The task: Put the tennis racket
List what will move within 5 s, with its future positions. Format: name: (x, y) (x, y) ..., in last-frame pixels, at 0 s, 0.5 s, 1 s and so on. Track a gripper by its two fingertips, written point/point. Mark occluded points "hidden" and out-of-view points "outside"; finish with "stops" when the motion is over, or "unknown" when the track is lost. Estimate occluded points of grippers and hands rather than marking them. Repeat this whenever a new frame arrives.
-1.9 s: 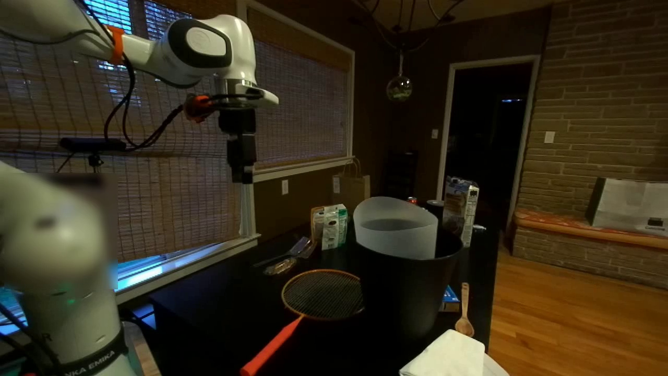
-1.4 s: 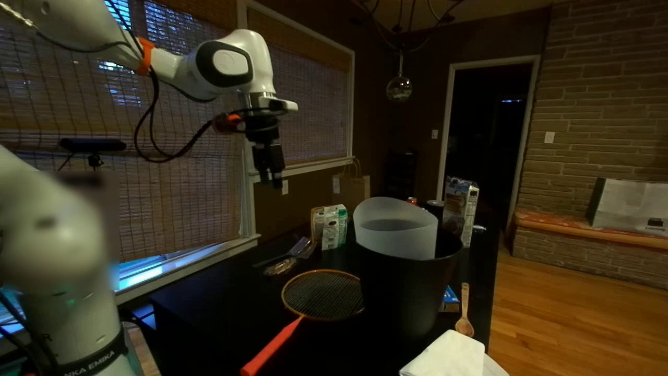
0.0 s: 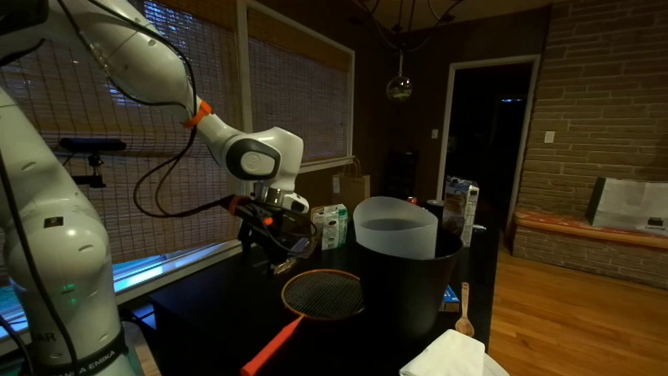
orange racket with red handle: (311, 309) (311, 309) (311, 309) (311, 309) (311, 309) (311, 309) (313, 304) (308, 279) (315, 263) (316, 258) (305, 283)
gripper: (270, 275)/(247, 260) (282, 307)/(255, 297) (287, 337)/(260, 325) (291, 342)/(266, 328) (302, 335)/(277, 326) (296, 339)/(278, 332) (295, 337)/(287, 333) (290, 296)/(282, 294) (298, 271)/(291, 270) (306, 261)/(299, 259) (284, 304)/(277, 300)

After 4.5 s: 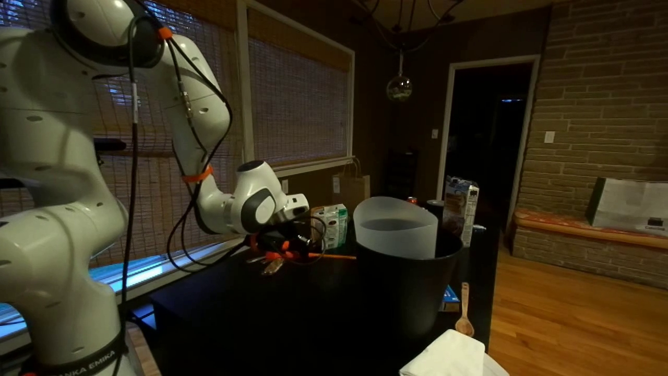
orange racket with red handle: (317, 256) (306, 282) (303, 298) (303, 298) (303, 298) (303, 298) (303, 298) (303, 298) (307, 294) (316, 276) (323, 240)
gripper: (307, 260)/(300, 258) (286, 301)/(279, 297) (278, 324)/(267, 317) (281, 317)/(260, 304) (279, 318)/(257, 304) (282, 318)/(261, 305) (282, 318)/(264, 308) (282, 324)/(265, 315) (275, 327)/(269, 323) (292, 308)/(286, 305) (309, 273)/(302, 272)

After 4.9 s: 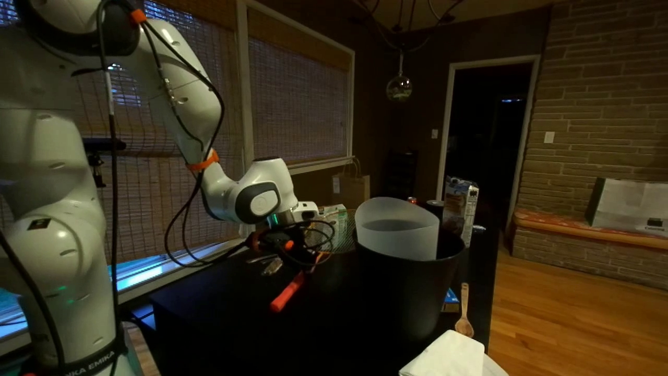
orange racket with red handle: (322, 245) (329, 208) (337, 170) (374, 109) (426, 75) (432, 75) (429, 92) (429, 127) (434, 147) (434, 153) (433, 166)
gripper: (309, 279)/(302, 277) (318, 228)/(311, 229) (324, 203)/(316, 204) (357, 162)/(350, 164) (411, 138)/(404, 141) (412, 142)/(405, 145) (411, 165)/(405, 166) (395, 197)/(390, 196) (405, 213)/(401, 211) (396, 222)/(391, 220) (397, 229)/(394, 226)

